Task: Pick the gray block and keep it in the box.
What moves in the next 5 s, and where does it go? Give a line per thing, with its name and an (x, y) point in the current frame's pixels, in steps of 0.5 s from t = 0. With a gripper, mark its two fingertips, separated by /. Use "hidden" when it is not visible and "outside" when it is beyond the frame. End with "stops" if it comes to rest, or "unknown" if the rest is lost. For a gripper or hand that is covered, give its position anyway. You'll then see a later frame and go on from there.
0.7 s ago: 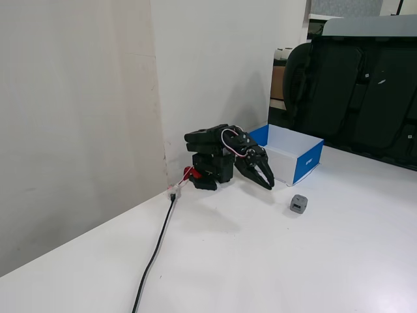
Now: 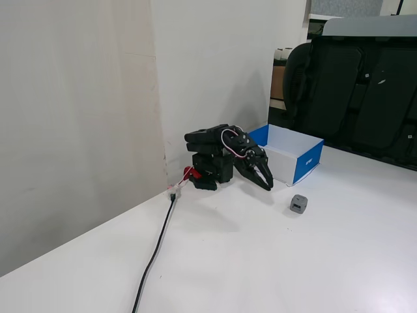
gray block: (298, 204) (298, 204) (298, 204) (298, 204) (298, 204) (298, 192) hidden hidden hidden hidden hidden
black robot gripper: (269, 190)/(272, 187) (278, 183)/(281, 180) (283, 183)/(292, 180) (284, 194)/(308, 189) (287, 203)/(312, 201) (290, 195)/(308, 195) (290, 173)/(305, 171) (289, 150)/(301, 144) (289, 133)/(297, 125) (290, 149)/(293, 144) (276, 173)/(278, 170)

